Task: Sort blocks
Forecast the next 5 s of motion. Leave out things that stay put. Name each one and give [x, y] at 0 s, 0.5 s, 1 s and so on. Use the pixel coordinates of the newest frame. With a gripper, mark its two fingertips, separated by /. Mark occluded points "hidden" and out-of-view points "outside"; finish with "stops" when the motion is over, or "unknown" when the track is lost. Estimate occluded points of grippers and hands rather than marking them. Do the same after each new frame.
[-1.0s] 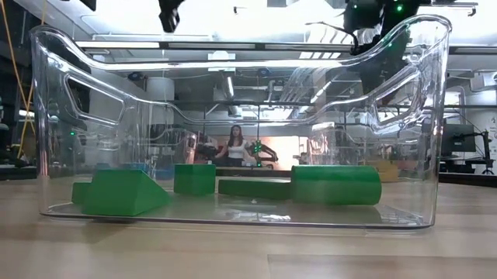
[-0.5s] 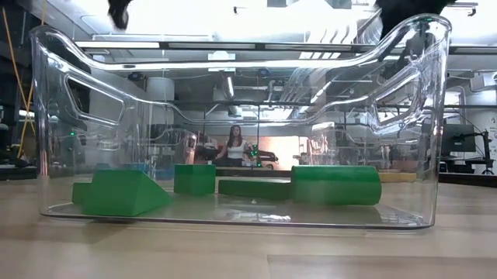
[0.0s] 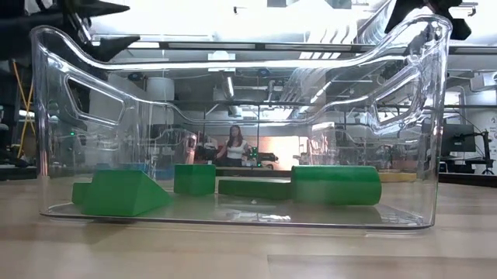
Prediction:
robot's left gripper: [140, 36]/[131, 10] [141, 69]/[137, 44] [141, 69]/[137, 44] [141, 69]/[137, 44] [141, 69]/[137, 44] [141, 72]/[137, 48] [129, 56]/[120, 28] [131, 60]/[120, 51] [128, 66]/[114, 61] stops
robot's right gripper: [385, 34]/[403, 55] [413, 48]/[422, 75] outside/[362, 35] [383, 63]/[372, 99] [409, 85]/[397, 118] [411, 50]/[394, 87] [411, 53]/[395, 90] [411, 57]/[395, 93] [412, 62]/[397, 98] stops

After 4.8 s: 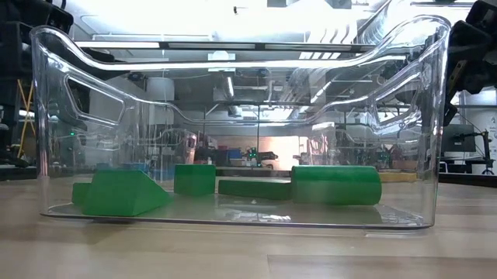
robot's right gripper: [411, 62]/[397, 98] [412, 62]/[397, 98] [411, 62]/[397, 98] [416, 59]/[393, 85] [416, 55]/[389, 69] stops

